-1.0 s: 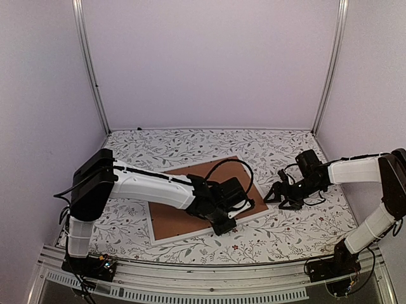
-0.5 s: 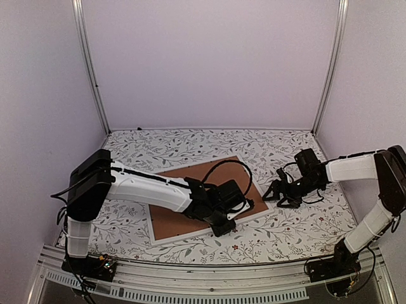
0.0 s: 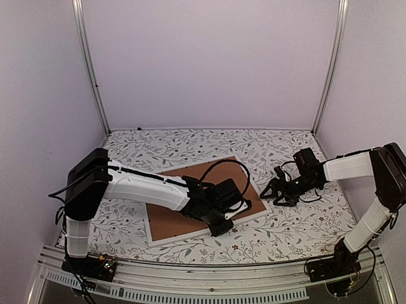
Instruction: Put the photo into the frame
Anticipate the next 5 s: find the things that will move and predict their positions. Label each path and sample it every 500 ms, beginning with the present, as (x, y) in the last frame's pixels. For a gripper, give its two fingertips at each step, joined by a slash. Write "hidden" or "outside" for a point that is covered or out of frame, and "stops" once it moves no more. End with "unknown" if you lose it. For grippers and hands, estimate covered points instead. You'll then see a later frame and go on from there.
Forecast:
white picture frame with sunset photo: (200, 193) (197, 193) (196, 193) (195, 190) (195, 184) (195, 180) (195, 181) (198, 179) (207, 167) (212, 148) (194, 139)
robot's left gripper: (225, 224)/(226, 226) (224, 221)/(226, 223) (224, 221)/(225, 223) (221, 217)/(227, 225) (218, 204)/(230, 222) (207, 199)/(217, 217) (207, 199)/(211, 207) (203, 197)/(205, 202) (217, 173)/(219, 177) (215, 121)/(219, 124) (175, 111)/(178, 110)
robot's right gripper: (261, 197)/(274, 204) (259, 200)/(269, 207) (261, 207)/(265, 212) (262, 203)/(264, 207) (263, 194)/(265, 197) (265, 185)/(266, 188) (265, 182)/(268, 186) (268, 173)/(275, 183) (284, 161)/(293, 169) stops

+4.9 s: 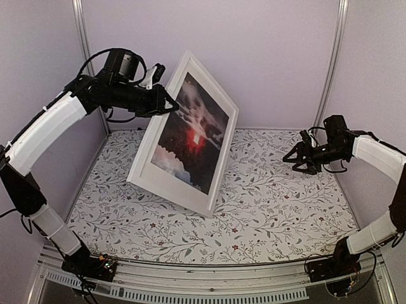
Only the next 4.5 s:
white picture frame with sunset photo: (193, 136) (199, 163) (202, 180) (205, 185) (205, 193) (204, 196) stops
robot's left gripper: (177, 108)/(179, 107) (175, 138)/(177, 135) (177, 158)/(178, 155) (179, 167)/(182, 161) (169, 185)/(178, 176) (154, 191)/(168, 185) (114, 147)/(133, 141) (90, 138)/(115, 133) (86, 139)/(110, 136) (86, 140)/(110, 136)
robot's right gripper: (284, 160)/(293, 168) (283, 163)/(291, 172) (281, 167)/(289, 176) (280, 170)/(288, 179) (280, 171)/(288, 180) (280, 174)/(288, 182) (283, 164)/(298, 167) (293, 147)/(314, 149) (299, 145)/(320, 147) (300, 144)/(321, 146)

